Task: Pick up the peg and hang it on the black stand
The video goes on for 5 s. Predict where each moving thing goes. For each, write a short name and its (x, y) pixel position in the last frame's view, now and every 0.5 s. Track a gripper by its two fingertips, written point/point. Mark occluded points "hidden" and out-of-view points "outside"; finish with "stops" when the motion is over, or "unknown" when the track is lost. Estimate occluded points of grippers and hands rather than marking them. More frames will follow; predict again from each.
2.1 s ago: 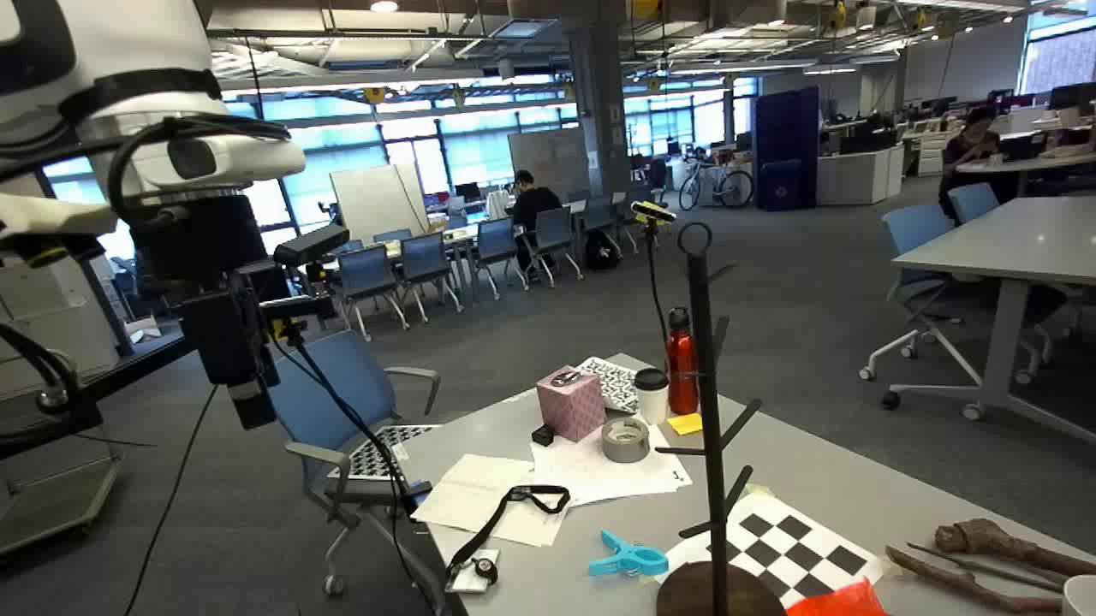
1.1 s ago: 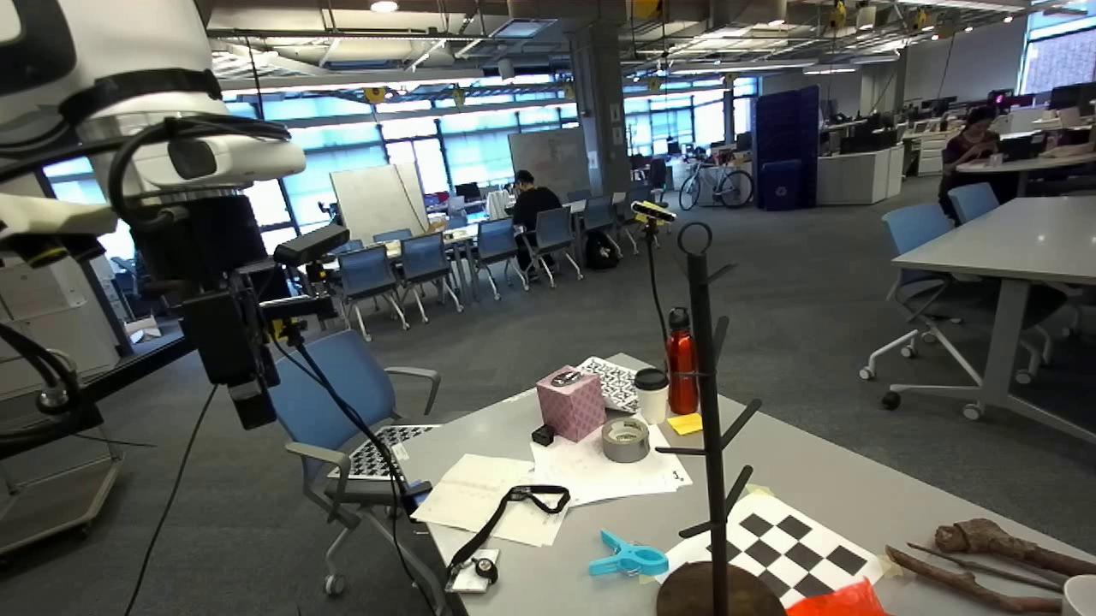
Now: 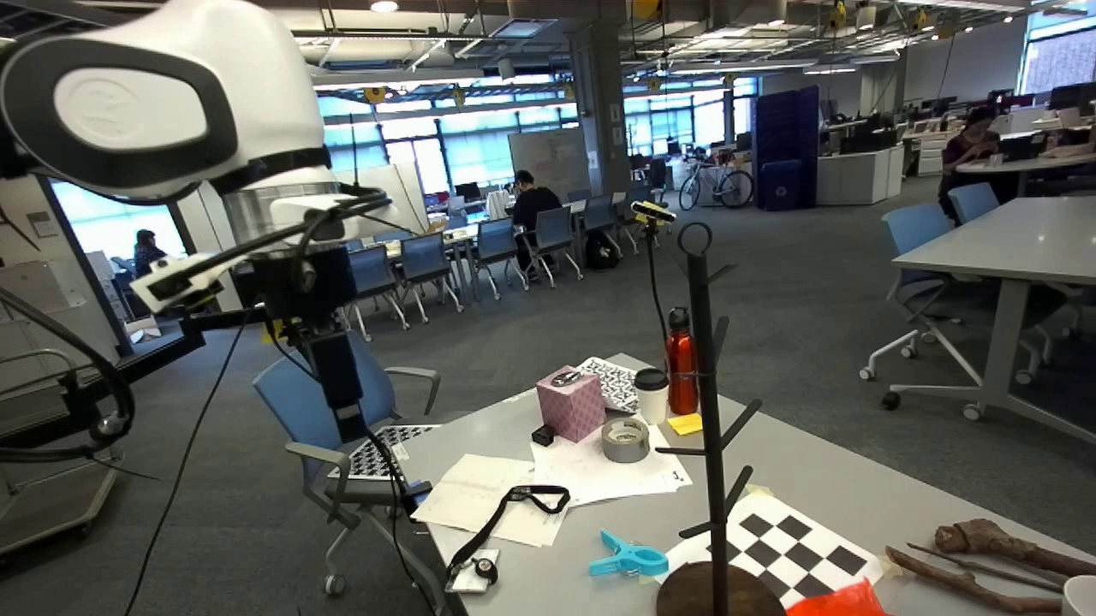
gripper: (356, 436)/(343, 404) (428, 463)/(408, 430) (446, 463)/(425, 430) (454, 474)/(439, 438) (496, 486)/(491, 447) (543, 507)/(542, 465) (552, 518)/(552, 475) (551, 527)/(556, 483) (559, 545)/(571, 499) (589, 555)/(600, 510) (609, 552)/(618, 509)

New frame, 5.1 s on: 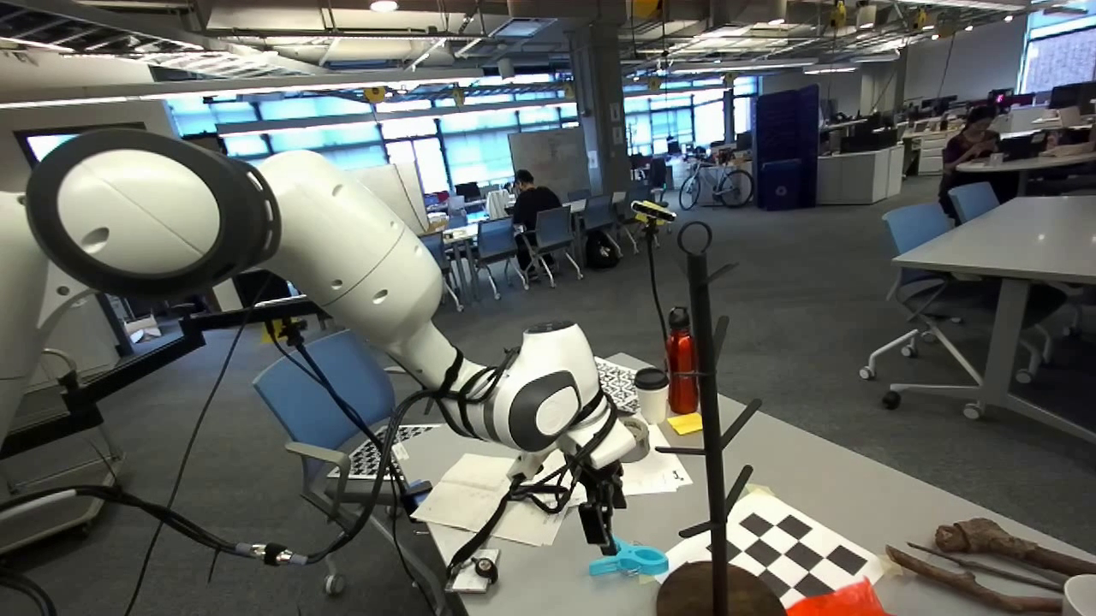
blue plastic peg: (628, 558) (628, 558) (628, 558) (628, 558) (628, 558) (631, 555) (636, 548) (639, 528) (639, 491) (642, 456) (647, 432)
gripper: (610, 552)/(619, 509) (607, 556)/(617, 514) (604, 558)/(613, 515) (616, 567)/(626, 523) (621, 575)/(630, 531) (625, 576)/(634, 537) (631, 565)/(637, 537) (634, 545)/(639, 518) (634, 510)/(637, 483) (639, 471)/(640, 445) (648, 446)/(648, 420)

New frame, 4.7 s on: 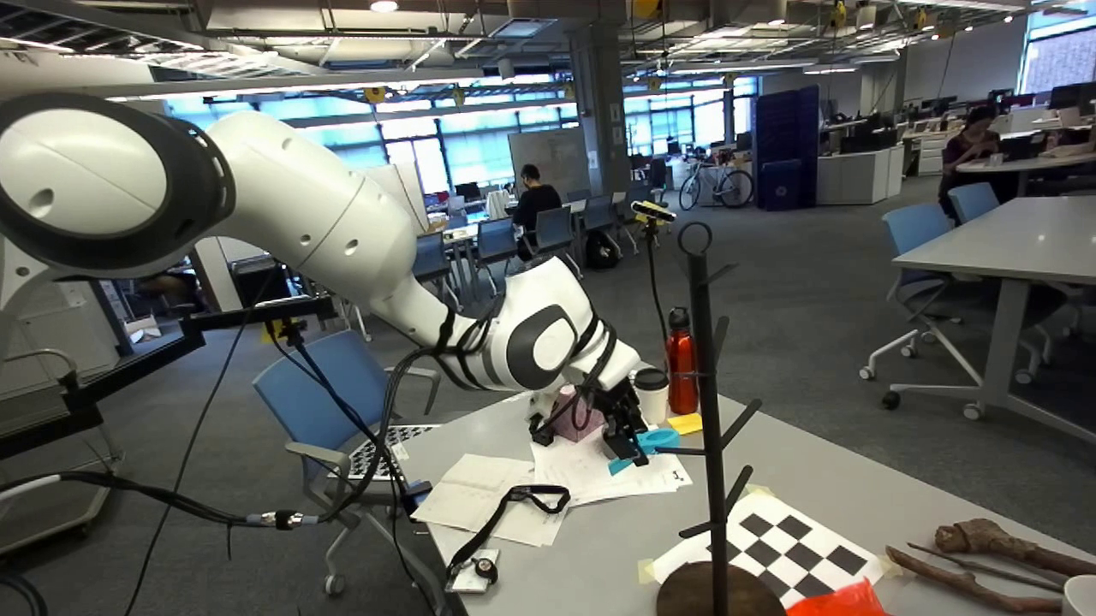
blue plastic peg: (644, 445) (648, 425) (632, 421) (613, 422) (608, 423) (613, 443) (616, 465) (617, 470) (613, 479) (626, 489) (632, 524)
gripper: (643, 462)/(643, 436) (649, 441)/(647, 414) (636, 436)/(633, 409) (616, 439)/(610, 411) (611, 440)/(604, 412) (617, 455)/(609, 426) (620, 492)/(612, 462) (629, 486)/(614, 459) (623, 499)/(607, 471) (638, 502)/(617, 479) (662, 530)/(634, 511)

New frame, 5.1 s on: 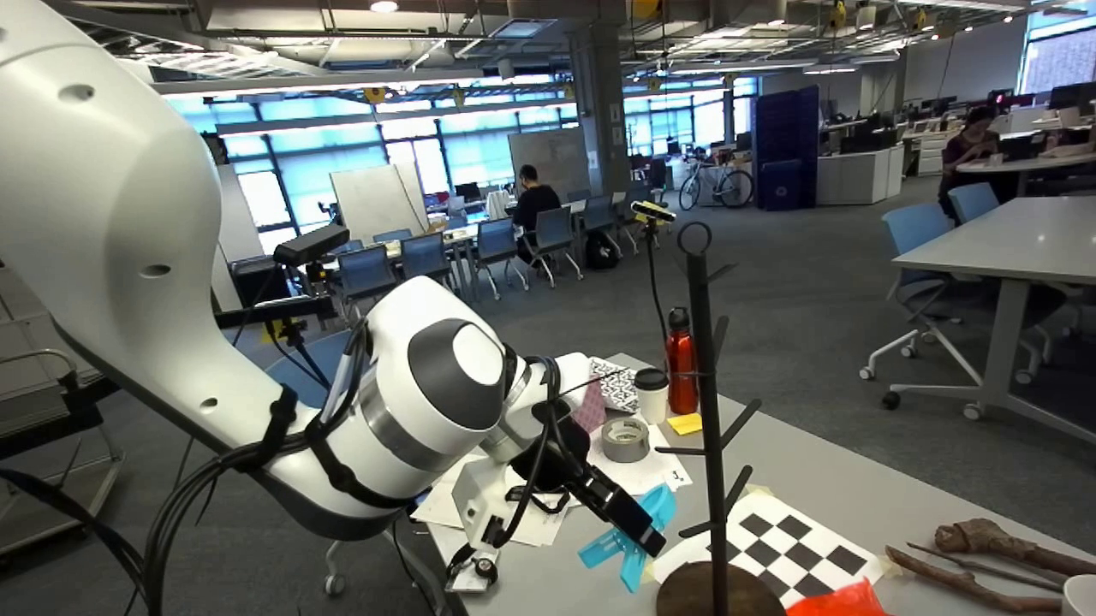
blue plastic peg: (634, 536) (618, 558) (610, 554) (609, 555) (605, 555) (611, 550) (605, 563) (605, 563) (605, 563) (605, 563) (611, 547)
gripper: (656, 543)/(627, 523) (637, 570)/(610, 547) (629, 564)/(603, 542) (629, 565)/(603, 543) (628, 562)/(598, 546) (636, 557)/(604, 546) (629, 569)/(597, 556) (629, 570)/(597, 557) (629, 570)/(597, 557) (629, 570)/(597, 557) (634, 557)/(602, 546)

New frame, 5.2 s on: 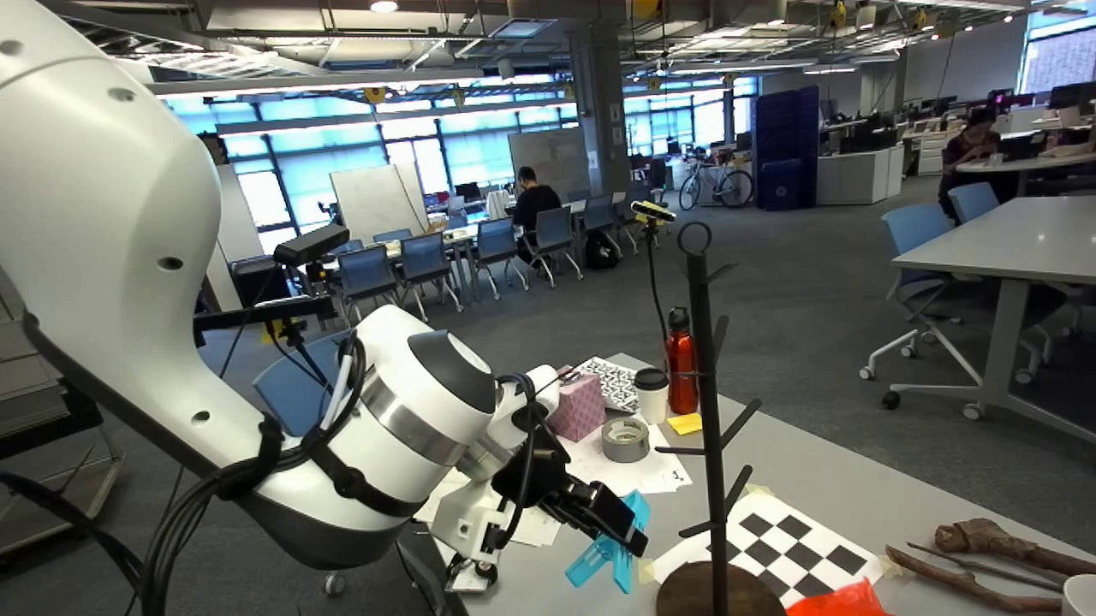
blue plastic peg: (613, 541) (629, 551) (642, 566) (646, 572) (646, 572) (646, 572) (648, 567) (652, 561) stops
gripper: (638, 545)/(606, 537) (653, 552)/(620, 548) (665, 567)/(633, 563) (670, 574)/(638, 569) (670, 574)/(638, 569) (670, 575)/(638, 569) (664, 572)/(632, 566) (671, 560)/(639, 556) stops

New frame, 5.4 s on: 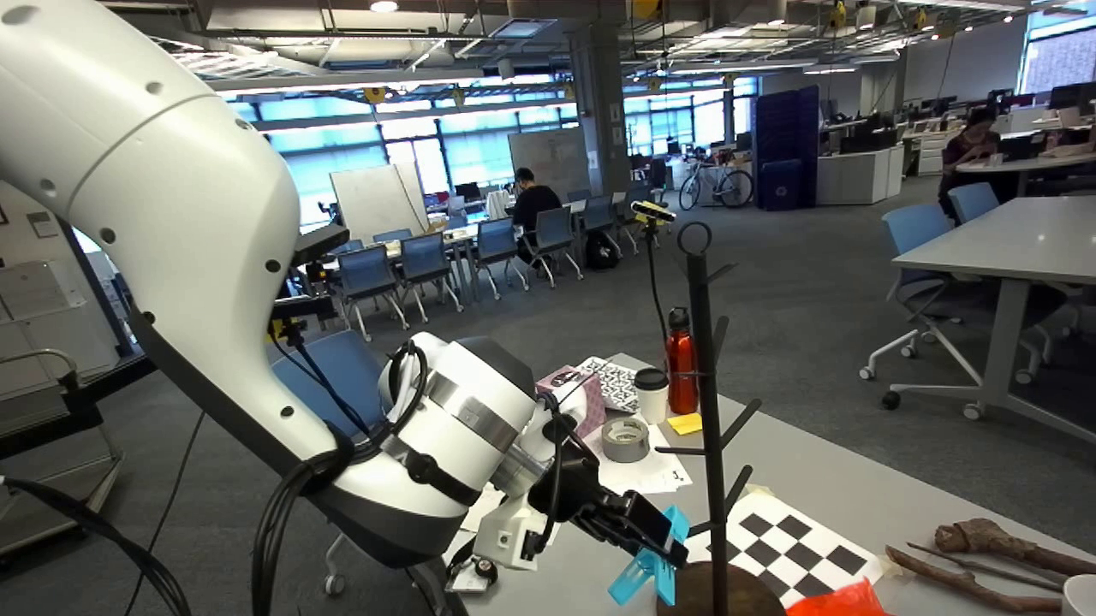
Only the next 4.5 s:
blue plastic peg: (656, 554) (665, 553) (676, 552) (683, 558) (685, 560) (686, 561) (687, 564) stops
gripper: (678, 557)/(646, 553) (688, 553)/(655, 551) (697, 551)/(664, 549) (695, 547)/(650, 544) (687, 546)/(637, 543) (686, 545)/(637, 542) (687, 534)/(638, 533) (685, 529)/(636, 529) (684, 524)/(636, 524) (686, 502)/(638, 504)

